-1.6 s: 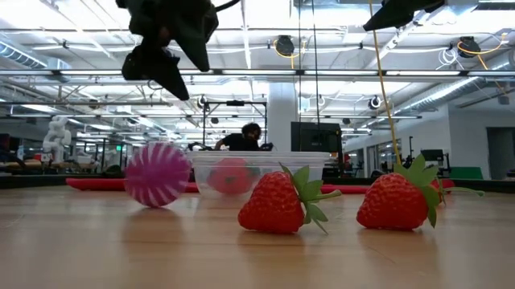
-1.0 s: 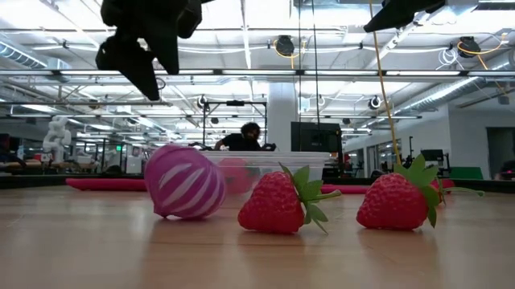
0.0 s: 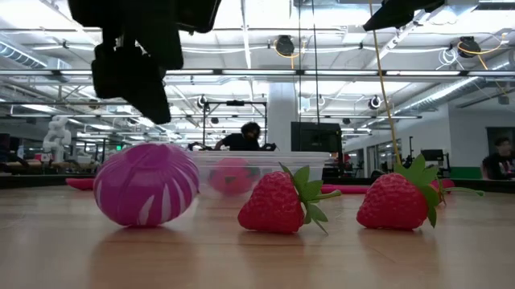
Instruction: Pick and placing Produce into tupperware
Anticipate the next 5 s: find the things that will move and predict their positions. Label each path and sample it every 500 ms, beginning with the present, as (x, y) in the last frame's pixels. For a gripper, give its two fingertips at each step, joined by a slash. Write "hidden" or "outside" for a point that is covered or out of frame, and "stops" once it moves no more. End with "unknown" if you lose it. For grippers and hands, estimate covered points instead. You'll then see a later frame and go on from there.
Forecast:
purple striped toy onion: (146, 185) (154, 184) (161, 183) (188, 184) (234, 185) (232, 185) (233, 185) (238, 184) (243, 184) stops
red strawberry with green leaves: (282, 201) (282, 201) (282, 201) (289, 201) (304, 201) stops
robot's left gripper: (163, 122)/(172, 73) (156, 123)/(168, 78) (148, 134)/(172, 95) (141, 185)/(169, 156) (167, 174)/(197, 140) (190, 163)/(217, 122) (201, 165)/(230, 128) (205, 166)/(235, 131) (216, 183)/(246, 152) (221, 181)/(250, 150) (230, 177)/(260, 147)
robot's right gripper: (373, 17)/(364, 27) (373, 17)/(364, 27) (373, 16)/(364, 27) (372, 16)/(364, 27) (372, 16)/(364, 27) (372, 16)/(364, 27) (370, 13)/(362, 24) (370, 13)/(362, 24) (370, 13)/(362, 24) (365, 25)/(357, 35) (357, 36)/(349, 44)

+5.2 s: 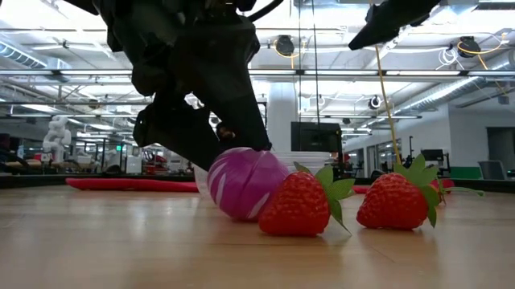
robot's left gripper: (232, 177)/(261, 148) (228, 179)/(257, 150) (227, 179)/(256, 149) (226, 178)/(254, 148) (227, 177)/(255, 147) (225, 178)/(254, 149) (227, 177)/(255, 148) (224, 179)/(252, 152) (224, 178)/(253, 152) (225, 178)/(255, 150) (216, 182)/(243, 153)
robot's right gripper: (360, 36)/(351, 46) (379, 23)/(357, 43) (397, 23)/(395, 24) (372, 36)/(372, 36) (344, 111)/(344, 111) (307, 141)/(307, 141) (298, 152)/(298, 152) (295, 153)/(295, 153) (294, 153)/(294, 153) (290, 179)/(290, 179) (289, 179)/(289, 179)

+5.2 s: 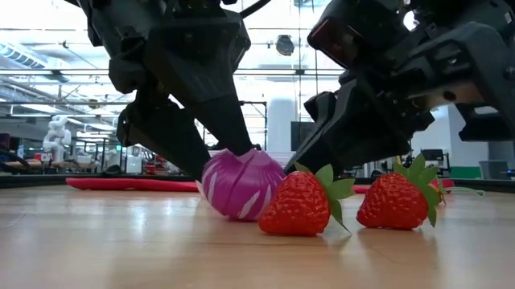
purple striped toy onion: (243, 184) (240, 184) (241, 184) (241, 184) (241, 184) (241, 184) (242, 184) (247, 182) (249, 180) (248, 148) (252, 93)
robot's left gripper: (215, 182)/(243, 153) (215, 182)/(243, 153) (216, 182)/(243, 153) (217, 182)/(245, 153) (225, 214)/(255, 189) (227, 212)/(257, 189) (231, 209)/(255, 190) (233, 206)/(256, 187) (236, 204)/(260, 184) (234, 186)/(257, 161) (250, 99)/(264, 75)
robot's right gripper: (286, 174)/(286, 174) (281, 167)/(281, 167) (279, 167)/(279, 167) (278, 164)/(278, 164) (275, 160)/(275, 160) (275, 160)/(275, 160) (275, 160)/(275, 160) (275, 156)/(275, 156) (294, 117)/(294, 117) (335, 113)/(335, 113) (346, 116)/(346, 116)

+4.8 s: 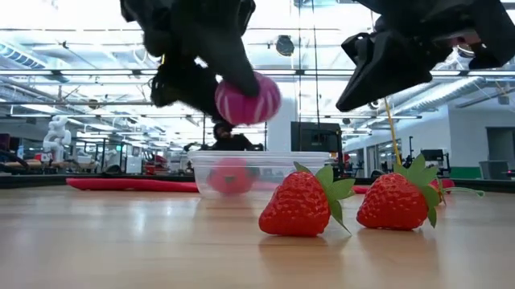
purple striped toy onion: (247, 99) (260, 84) (248, 101) (242, 114) (235, 128) (233, 144) (227, 150) (227, 150) (232, 158) (237, 166) (238, 170)
robot's left gripper: (240, 123)/(256, 95) (253, 101)/(267, 82) (242, 114)/(254, 102) (223, 124)/(234, 118) (220, 133)/(230, 128) (223, 155)/(234, 151) (218, 160)/(228, 159) (218, 161)/(228, 159) (224, 164)/(234, 162) (222, 165)/(233, 163) (217, 166)/(230, 164)
robot's right gripper: (340, 109)/(340, 109) (353, 126)/(353, 126) (345, 133)/(345, 133) (329, 121)/(329, 121) (320, 80)/(320, 80) (324, 48)/(324, 48) stops

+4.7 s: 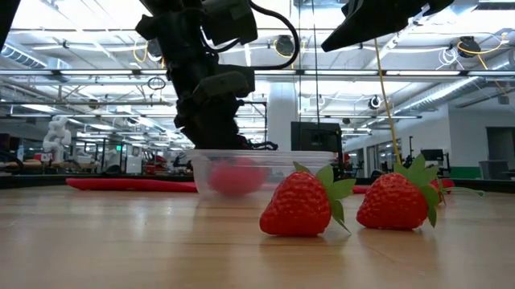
clear plastic container: (259, 176) (253, 175) (247, 175) stops
robot's left gripper: (220, 165)/(233, 163) (217, 166)/(231, 163) (229, 151)/(244, 143) (235, 92)/(248, 73) outside outside outside stops
robot's right gripper: (323, 48)/(323, 48) (323, 48)/(323, 48) (324, 48)/(324, 48) (333, 58)/(333, 58) (390, 61)/(390, 61) (397, 95)/(379, 96) (400, 137)/(380, 136) (398, 171)/(379, 165) (402, 193)/(384, 185) (398, 192)/(380, 184) (392, 189)/(384, 186)

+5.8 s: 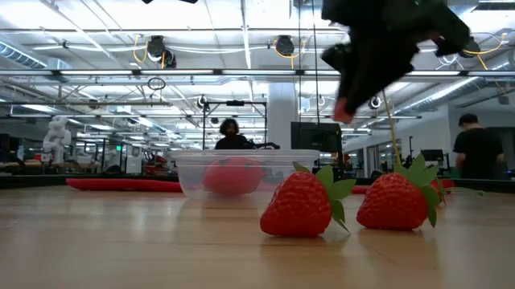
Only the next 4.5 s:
clear plastic container: (245, 175) (245, 175) (245, 175) (245, 175) (245, 175) (245, 175) (245, 175) (259, 176) (265, 176) (267, 176)
red toy tomato: (233, 177) (233, 177) (233, 177) (233, 177) (233, 177) (233, 177) (233, 177) (249, 177) (252, 177) (254, 177)
small pinkish-red toy fruit: (344, 111) (308, 109) (294, 124) (286, 142) (282, 165) (284, 169) (285, 170) hidden hidden hidden
robot's right gripper: (341, 110)/(335, 110) (302, 105)/(298, 105) (292, 137)/(288, 136) (286, 144)/(282, 143) (283, 163)/(280, 161) (284, 164)/(281, 162) (287, 165)/(283, 163) (298, 176)/(295, 175) (296, 176)/(293, 174) (294, 175)/(291, 173)

